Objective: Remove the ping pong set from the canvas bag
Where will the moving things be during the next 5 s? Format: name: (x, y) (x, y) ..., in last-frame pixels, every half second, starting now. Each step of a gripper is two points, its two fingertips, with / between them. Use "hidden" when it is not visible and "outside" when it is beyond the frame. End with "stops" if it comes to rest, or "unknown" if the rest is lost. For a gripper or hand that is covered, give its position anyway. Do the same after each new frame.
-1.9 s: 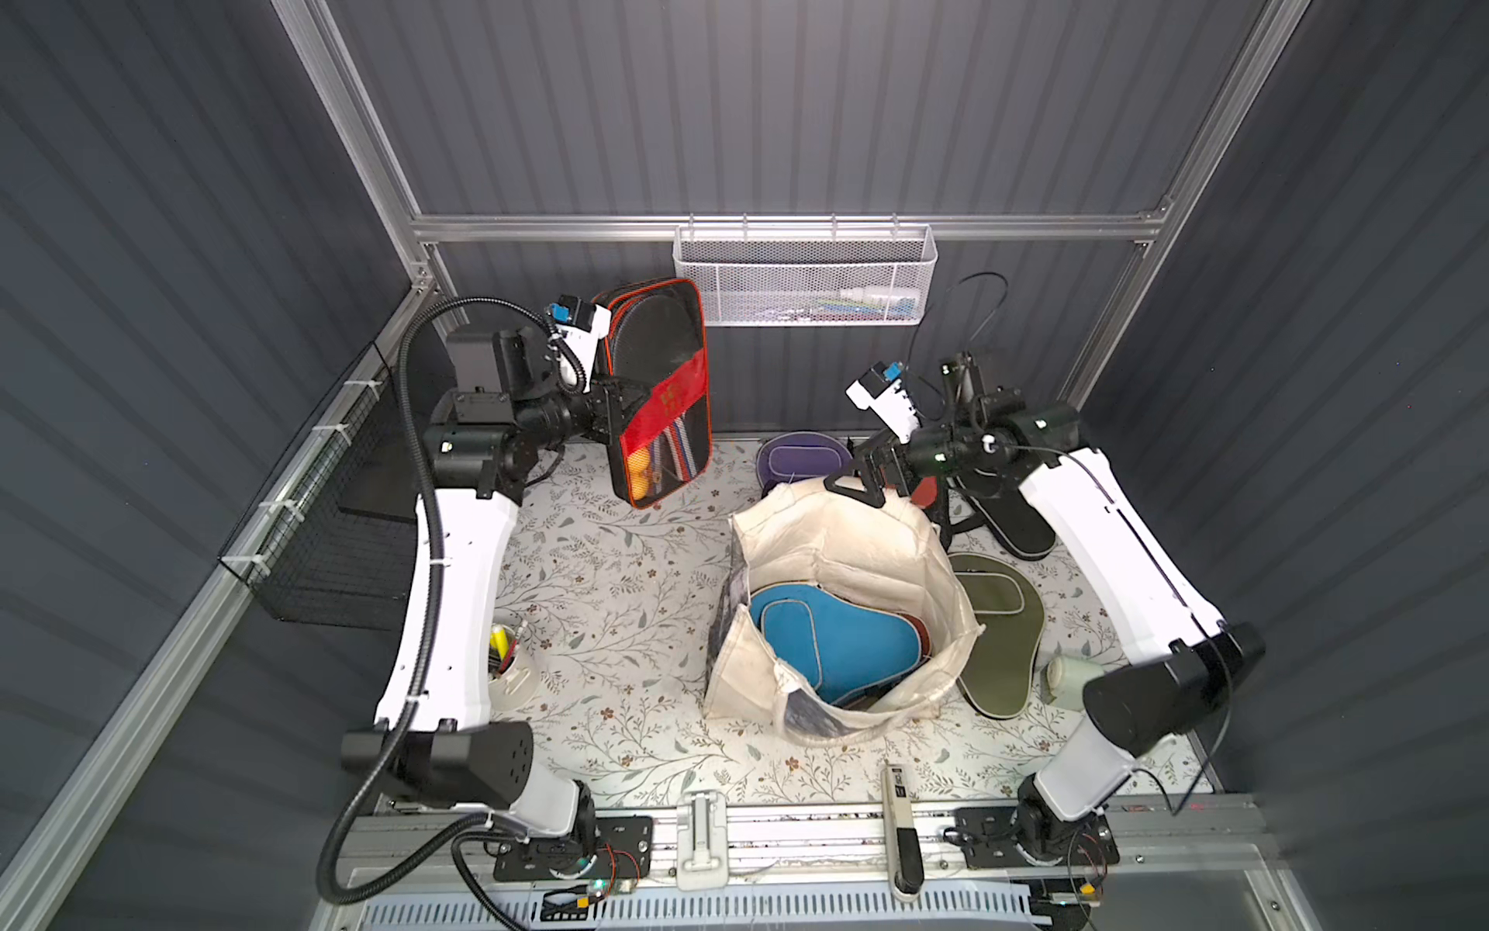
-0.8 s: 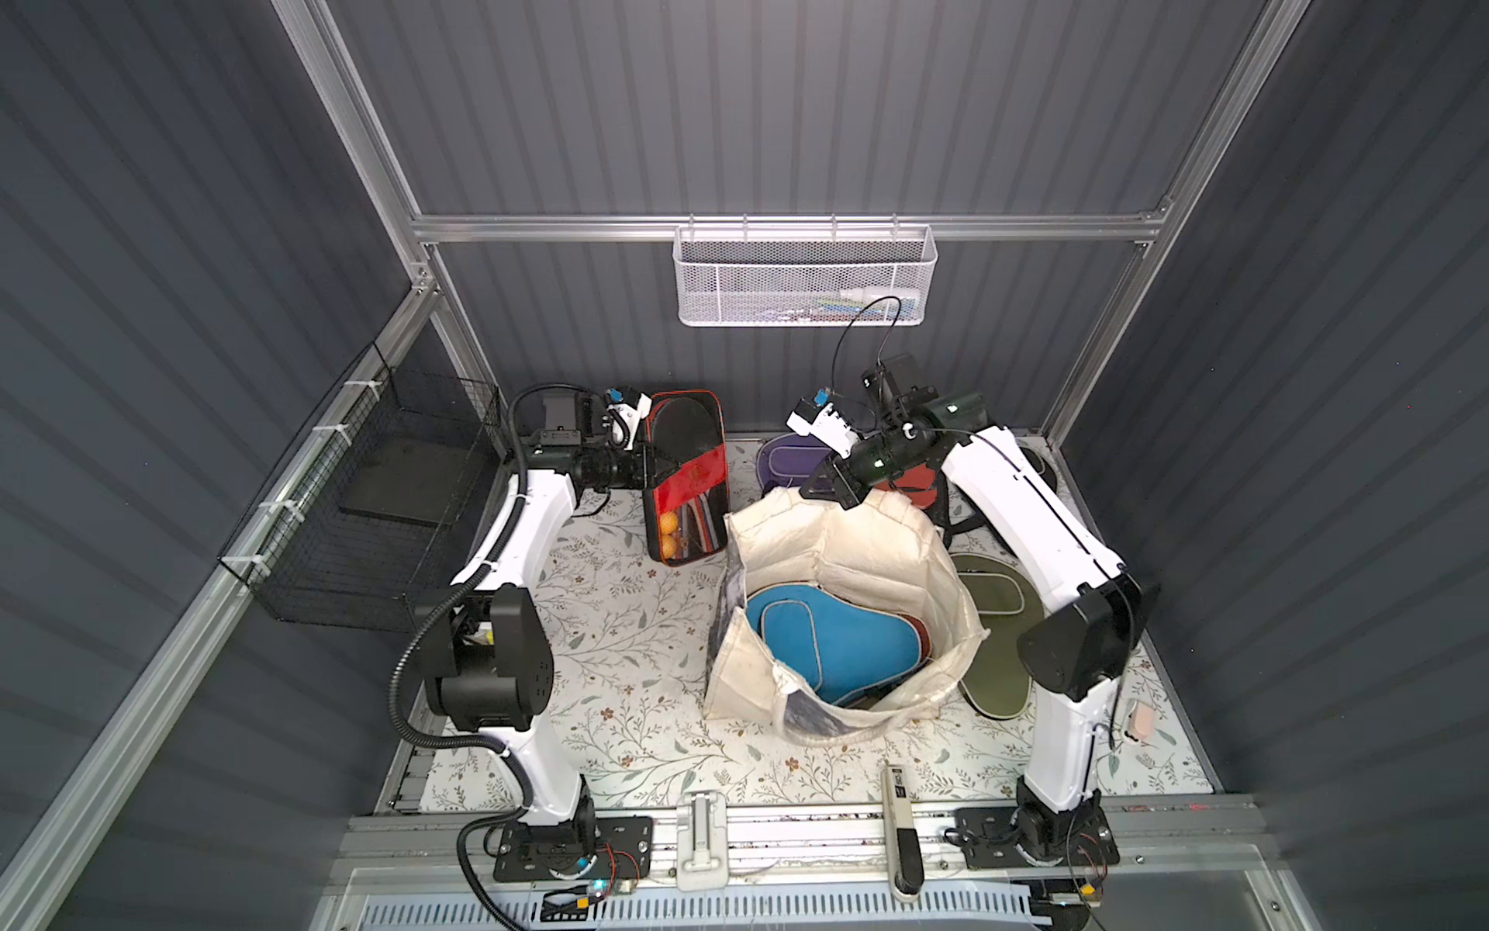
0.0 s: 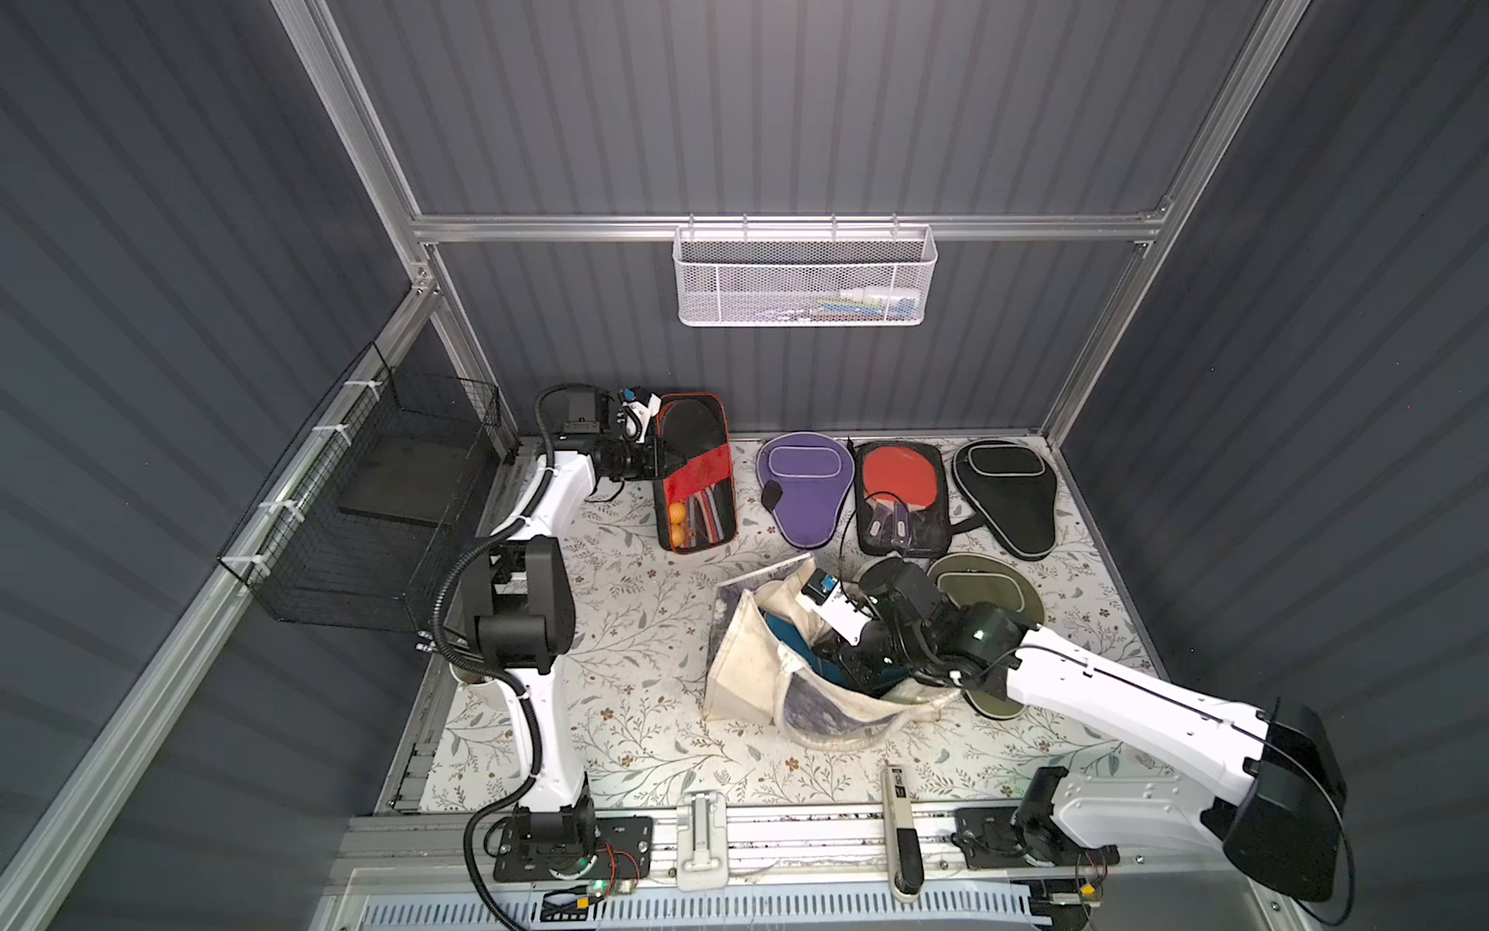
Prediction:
black and red ping pong set case: (693, 470) (703, 477) (717, 489) (721, 493) (721, 493) (719, 491) (708, 485) stops
robot's left gripper: (676, 460)/(686, 459) (686, 467)/(695, 465) (699, 478)/(708, 474) (701, 480)/(711, 476) (698, 479)/(709, 475) (695, 475)/(708, 471) (675, 463)/(699, 463) (650, 477)/(689, 479) (631, 449)/(682, 458) (701, 437)/(748, 465) (737, 488)/(777, 522)
robot's right gripper: (812, 644)/(812, 644) (813, 641)/(813, 641) (817, 638)/(817, 638) (817, 636)/(817, 635) (817, 635)/(817, 634) (817, 635)/(817, 634) (817, 635)/(817, 634) (823, 625)/(823, 624) (832, 596)/(833, 596) (845, 529)/(846, 528) (825, 522)/(825, 521)

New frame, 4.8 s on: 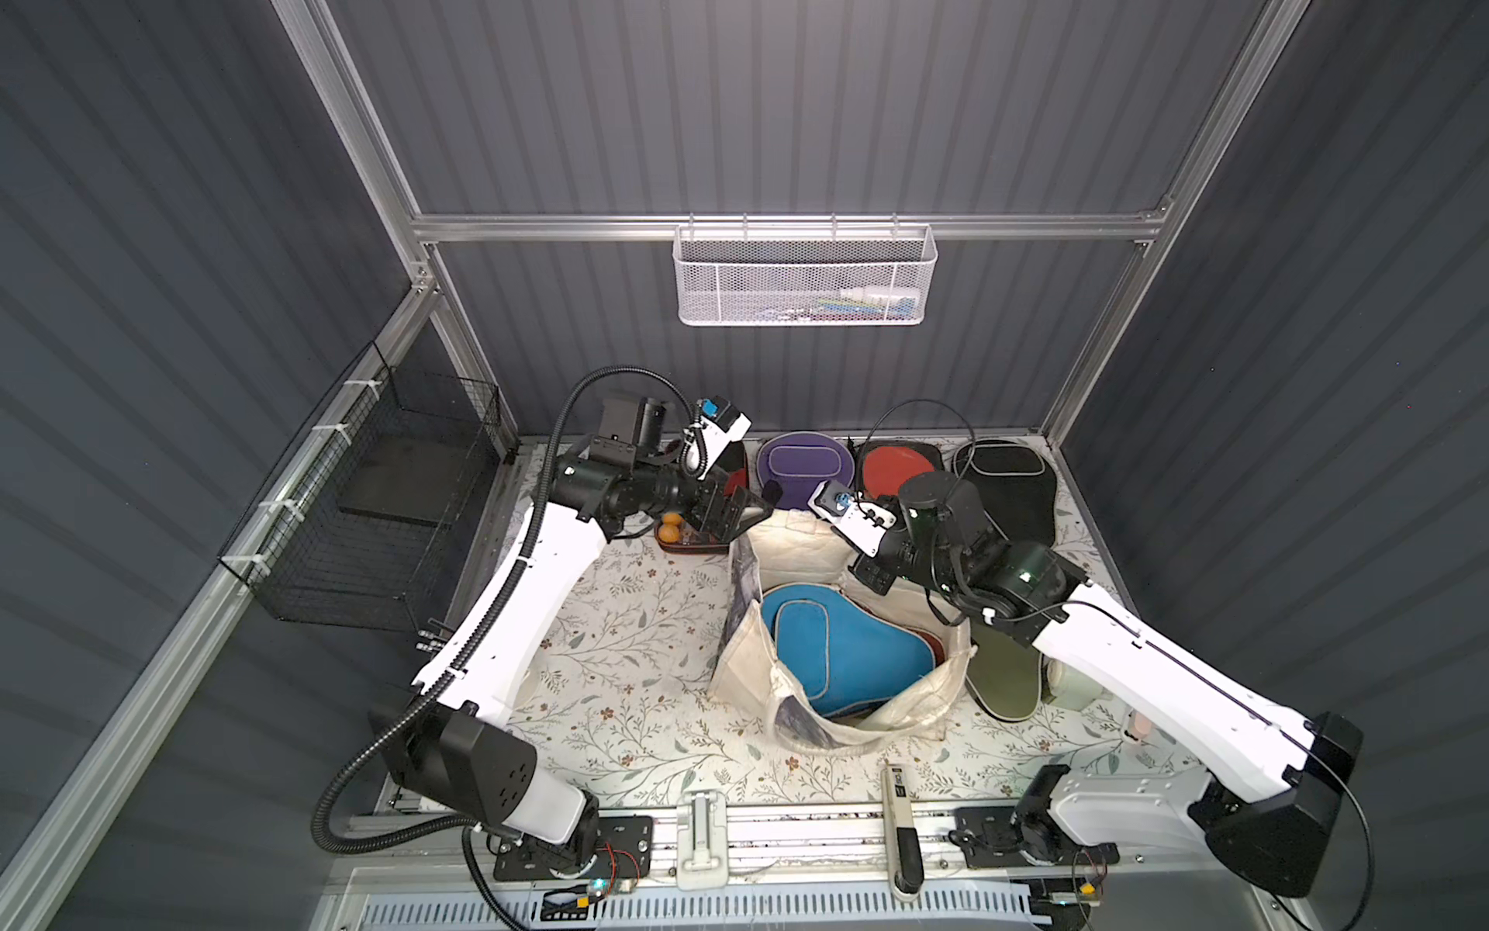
blue paddle case: (838, 649) (835, 651) (828, 646) (814, 628) (803, 618) (801, 621) (803, 619) (808, 623) (821, 623) (840, 581) (856, 519)
maroon paddle case: (852, 654) (850, 655) (842, 651) (828, 634) (821, 624) hidden hidden hidden hidden (838, 645) (838, 640)
cream canvas bag: (840, 633) (841, 632) (838, 624) (822, 624) (811, 629) (810, 625) (810, 622) (814, 623) (825, 624) (835, 623) (838, 619)
robot's left gripper: (729, 480)/(770, 512) (733, 502)/(768, 531) (748, 519)/(750, 520) (757, 501)/(759, 503) (760, 496)/(762, 498) (765, 500)/(767, 502) (770, 505)/(772, 507) (774, 511)/(776, 513) (764, 510)/(766, 512) (757, 518)/(759, 519) (715, 470)/(768, 491)
robot's right gripper: (832, 526)/(833, 526) (815, 508)/(816, 507) (813, 531)/(838, 484) (821, 645)/(848, 577) (791, 637)/(821, 581) (783, 627)/(822, 583) (798, 617)/(842, 585) (815, 616)/(825, 609) (853, 615)/(854, 613) (874, 594)/(876, 592) (903, 530)/(906, 528)

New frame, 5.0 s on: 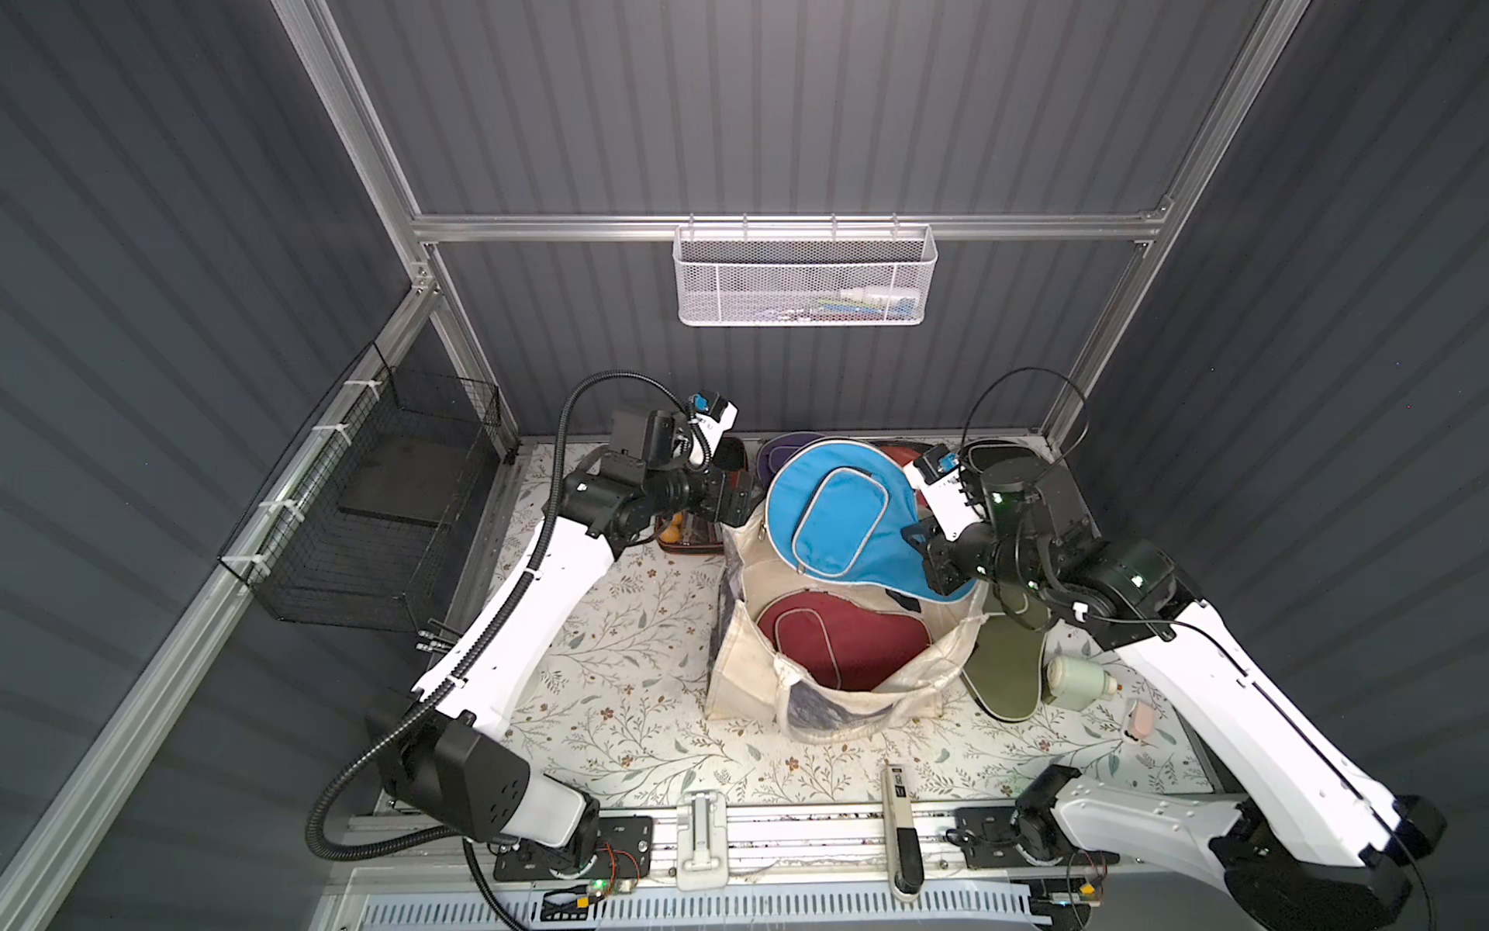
blue paddle case: (856, 519) (845, 478) (833, 438) (833, 466) (843, 478) (847, 482) (872, 460) (891, 430) (882, 414) (857, 414) (828, 408)
robot's left gripper: (715, 470)/(768, 491) (696, 427)/(754, 456) (747, 449)/(789, 480) (786, 461)/(791, 469) (794, 469)/(799, 480) (803, 472)/(806, 484) (708, 416)/(750, 458) (725, 456)/(762, 482) (768, 446)/(797, 478) (818, 449)/(838, 483) (823, 457)/(828, 463)
robot's right gripper: (903, 530)/(906, 528) (902, 477)/(905, 477) (885, 466)/(886, 465) (880, 484)/(891, 477) (927, 520)/(939, 478) (891, 511)/(893, 499) (913, 493)/(913, 492) (937, 463)/(937, 462) (923, 447)/(923, 447) (886, 453)/(886, 452) (874, 459)/(876, 456)

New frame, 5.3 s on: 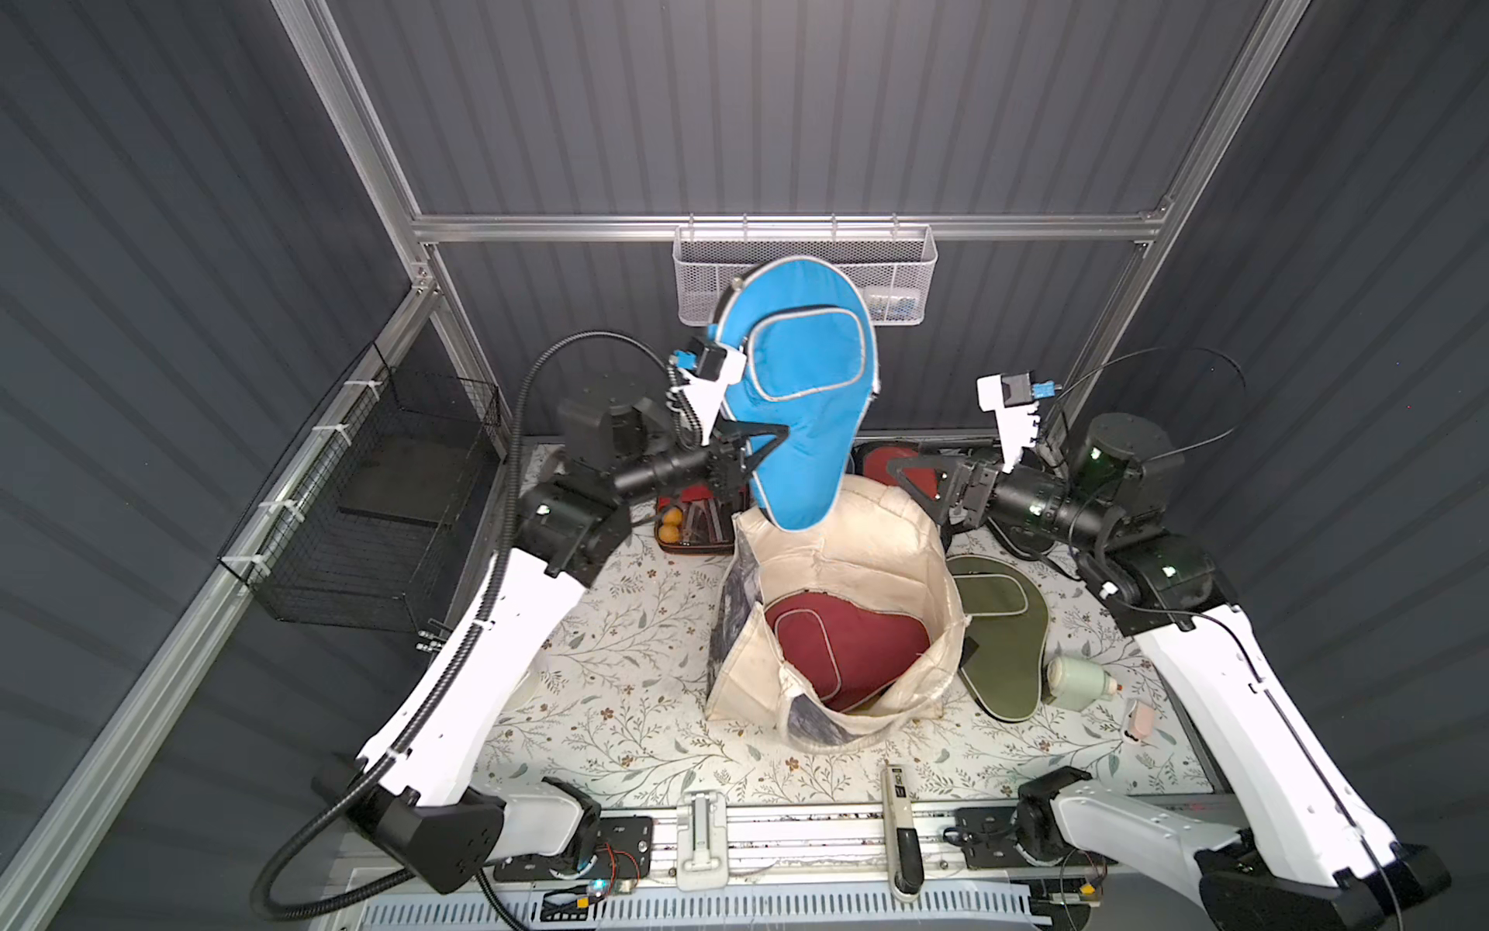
blue paddle case: (798, 382) (635, 413) (617, 458) (620, 476) (616, 474) (610, 481) stops
robot's left gripper: (771, 421)/(782, 429) (608, 431)/(621, 433) (610, 477)/(621, 477) (608, 489)/(618, 490) (594, 486)/(616, 488) (568, 487)/(608, 494) (558, 489)/(604, 498) (596, 445)/(650, 462) (704, 450)/(755, 472) (760, 497)/(794, 512) (781, 496)/(784, 497)
robot's right gripper: (894, 472)/(921, 451) (855, 487)/(891, 457) (802, 489)/(830, 448) (796, 504)/(821, 464) (797, 511)/(823, 472) (802, 510)/(828, 470) (808, 512)/(835, 469) (837, 548)/(866, 500) (838, 622)/(869, 573) (839, 637)/(872, 589) (822, 646)/(855, 593)

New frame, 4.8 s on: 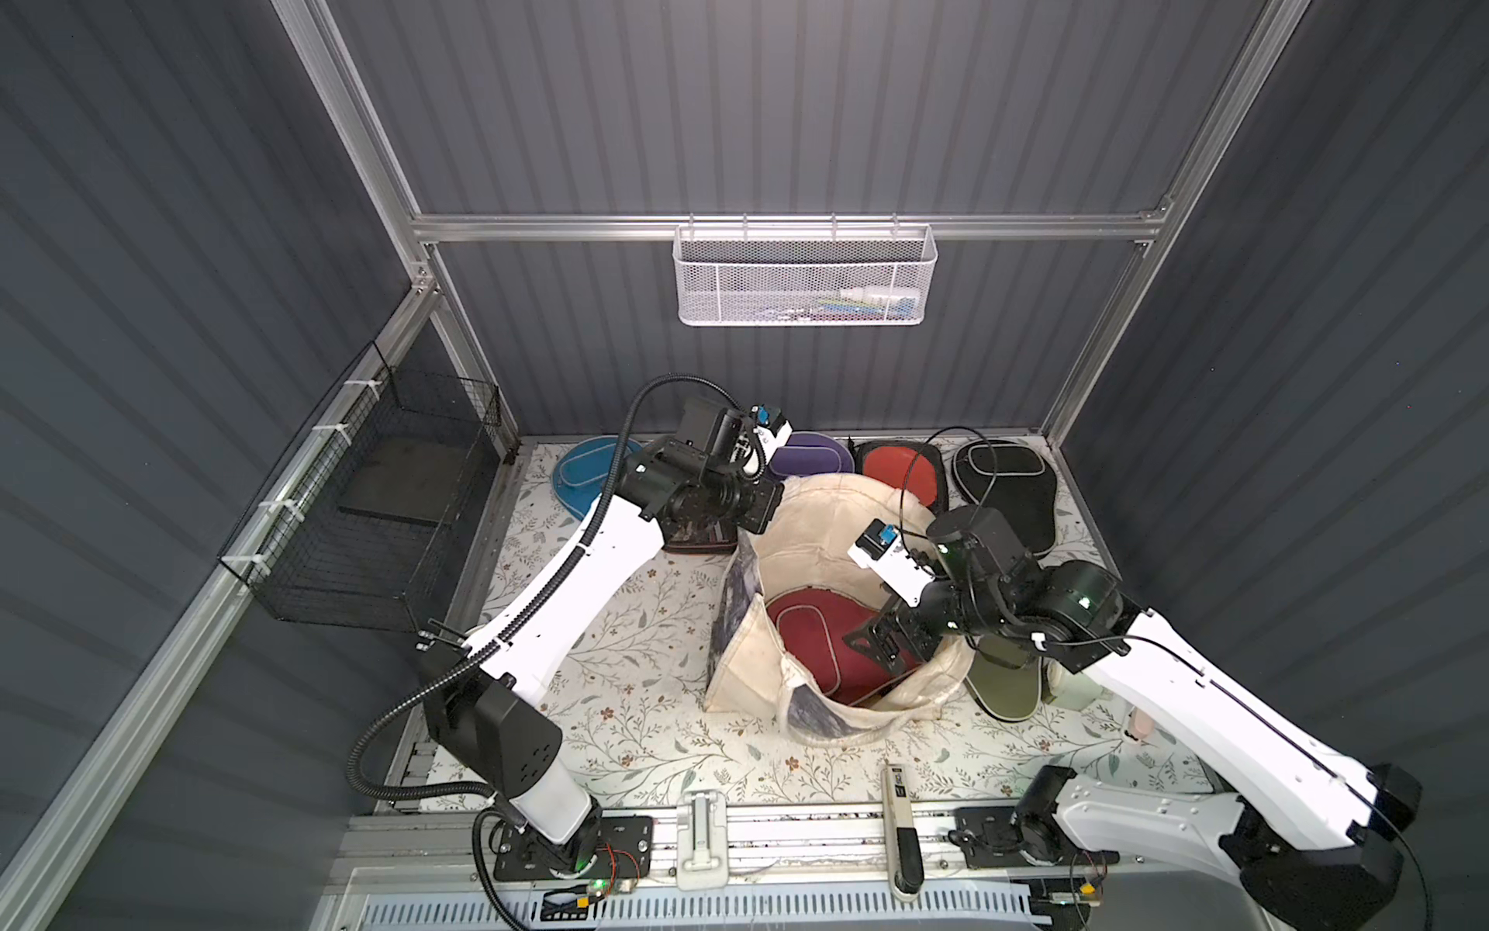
maroon paddle case: (838, 645) (824, 631) (821, 631) (823, 631) (823, 631) (822, 633) (828, 629) (840, 614) (852, 599) (855, 580) (853, 558)
robot's left gripper: (776, 500)/(779, 501) (784, 503)/(786, 504) (796, 521)/(798, 522) (808, 533)/(810, 535) (818, 537)/(819, 539) (818, 545)/(819, 546) (822, 544)/(822, 546) (805, 526)/(806, 528) (781, 507)/(783, 508) (743, 486)/(773, 501) (720, 447)/(773, 483)
robot's right gripper: (842, 638)/(877, 587) (799, 640)/(833, 589) (803, 626)/(845, 590) (817, 619)/(861, 590) (817, 607)/(857, 573) (807, 607)/(825, 589) (828, 601)/(828, 600) (851, 593)/(852, 592) (883, 577)/(884, 576) (884, 554)/(886, 553) (905, 516)/(906, 515)

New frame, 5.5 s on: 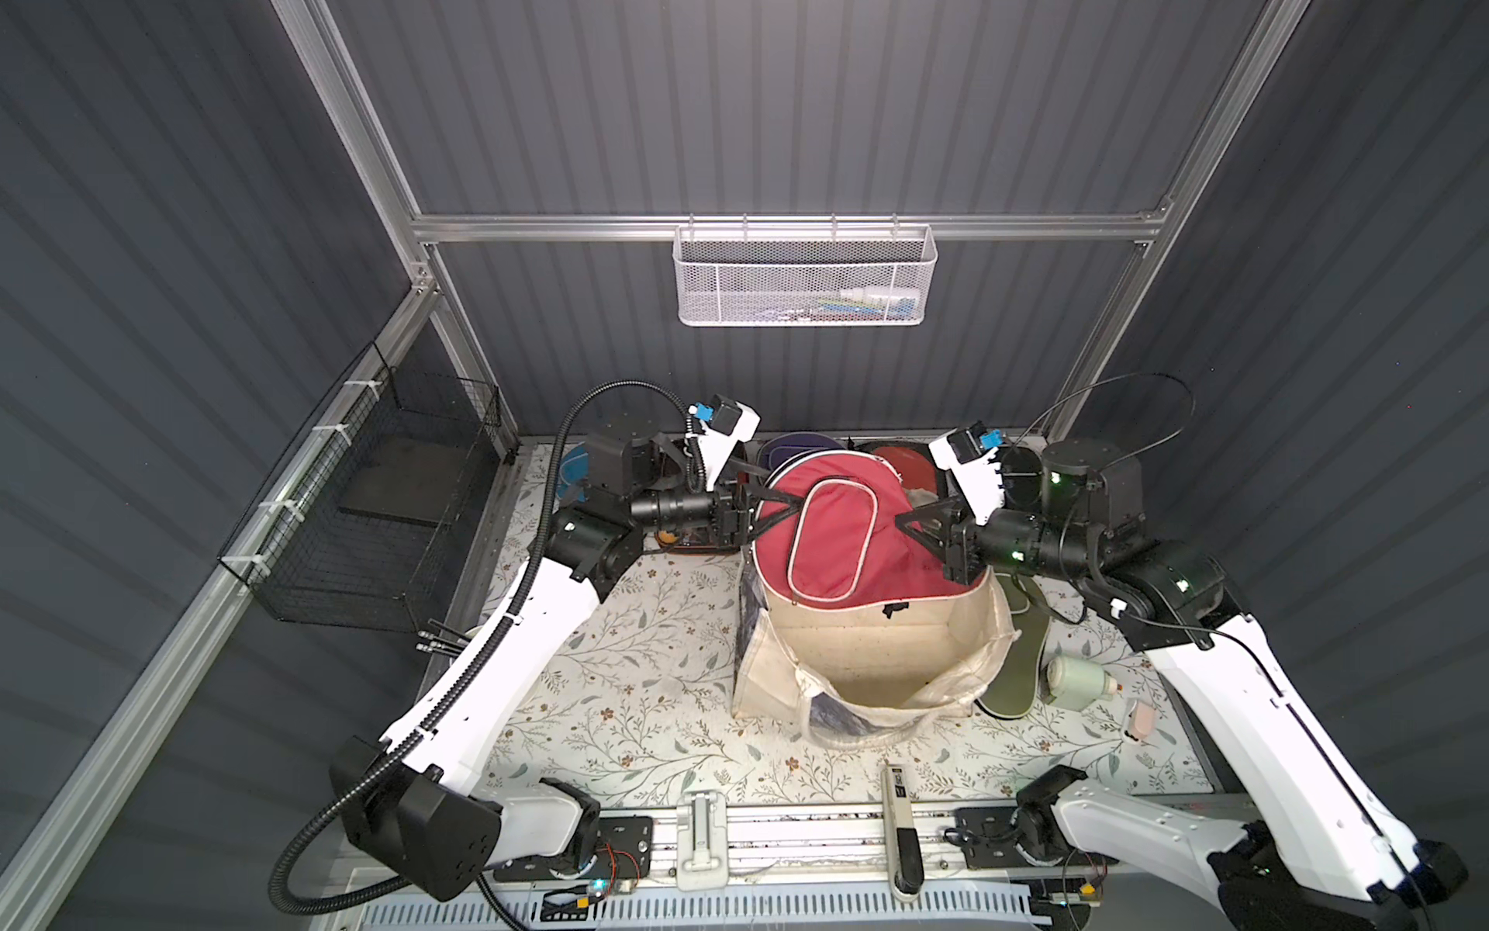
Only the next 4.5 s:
maroon paddle case: (852, 535) (845, 538) (849, 542) (860, 527) (858, 475) (820, 463) (788, 450) (736, 435) (669, 538) (647, 621)
robot's left gripper: (783, 481)/(800, 502) (790, 498)/(795, 507) (798, 494)/(801, 505) (754, 430)/(789, 478) (684, 469)/(738, 500) (728, 468)/(763, 500) (737, 468)/(767, 497) (715, 448)/(728, 455) (645, 565)/(662, 571) (633, 617)/(648, 618)
robot's right gripper: (899, 519)/(900, 518) (910, 523)/(945, 482) (891, 544)/(905, 508) (906, 524)/(907, 522) (915, 470)/(916, 469) (876, 470)/(876, 469) (825, 463)/(825, 462) (832, 467)/(846, 456) (929, 502)/(971, 483) (914, 531)/(953, 515)

